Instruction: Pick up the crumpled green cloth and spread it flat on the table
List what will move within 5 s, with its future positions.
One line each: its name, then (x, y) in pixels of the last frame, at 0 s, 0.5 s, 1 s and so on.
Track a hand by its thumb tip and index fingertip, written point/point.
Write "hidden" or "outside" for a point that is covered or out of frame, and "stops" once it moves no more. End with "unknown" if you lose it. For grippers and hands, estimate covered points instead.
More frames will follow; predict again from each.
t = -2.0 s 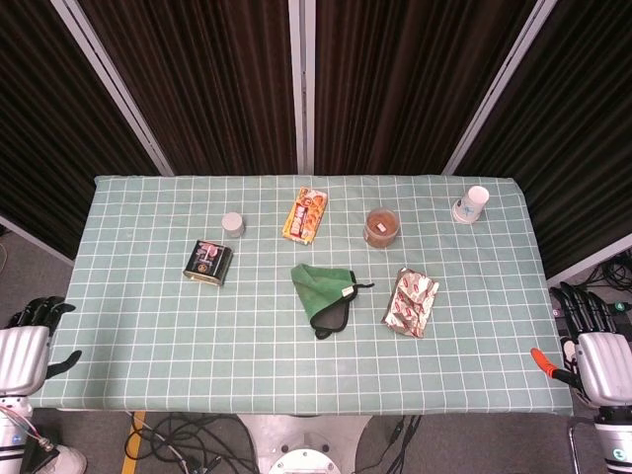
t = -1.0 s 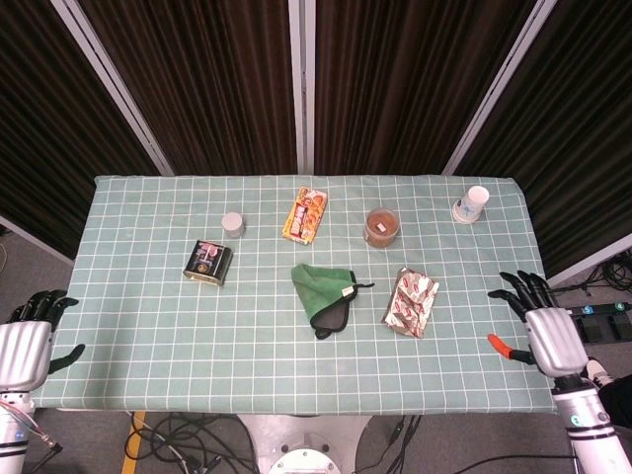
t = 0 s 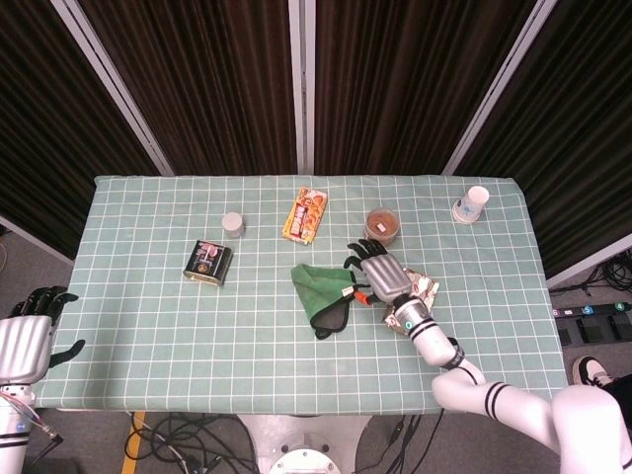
green cloth: (325, 296) (324, 296) (322, 293) (289, 271) (272, 249) (267, 257) (264, 258) (261, 257) (256, 260) (250, 261) (254, 255)
left robot hand: (84, 341)/(78, 297) (95, 334)/(89, 290) (163, 293)/(158, 253) (220, 283)/(216, 244) (246, 268)/(238, 243) (249, 269)/(241, 248) (250, 275)/(243, 255) (250, 279)/(245, 260) (247, 283)/(242, 271) (238, 286)/(235, 275) (230, 281)/(230, 271)
right robot hand: (355, 293)/(345, 266) (341, 286)/(334, 274) (312, 270)/(303, 256) (283, 243)/(277, 228) (275, 223)/(269, 204) (250, 229)/(243, 211) (237, 232)/(229, 213) (232, 233)/(223, 213) (235, 232)/(226, 213) (249, 231)/(241, 210) (266, 229)/(258, 204)

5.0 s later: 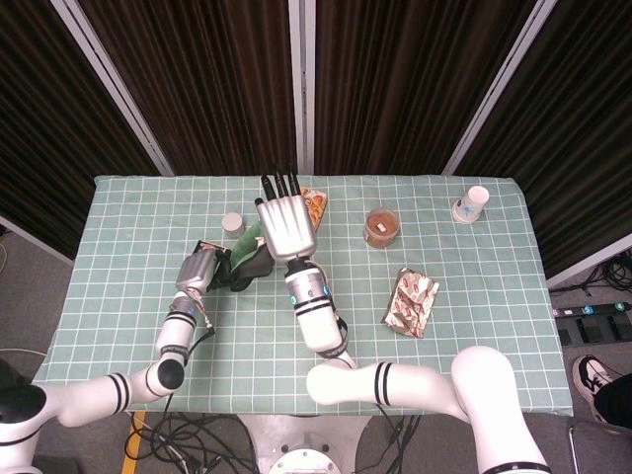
green cloth: (254, 255) (271, 251) (279, 242) (270, 219) (273, 258) (290, 286) (295, 307) (295, 319) (298, 327) stops
left robot hand: (230, 281)/(230, 271) (216, 268)/(218, 257) (203, 247)/(201, 237) (199, 219)/(194, 212) (215, 276)/(211, 267) (230, 325)/(225, 319) (233, 351)/(229, 344) (237, 375)/(250, 346) (242, 375)/(254, 336) (228, 351)/(242, 311) (203, 326)/(211, 283)
right robot hand: (266, 229)/(258, 204) (305, 242)/(299, 219) (333, 231)/(325, 212) (329, 214)/(321, 197) (329, 267)/(322, 250) (351, 294)/(342, 278) (352, 329)/(342, 316) (352, 353)/(344, 337) (356, 371)/(337, 343) (365, 370)/(342, 318) (367, 356)/(341, 303)

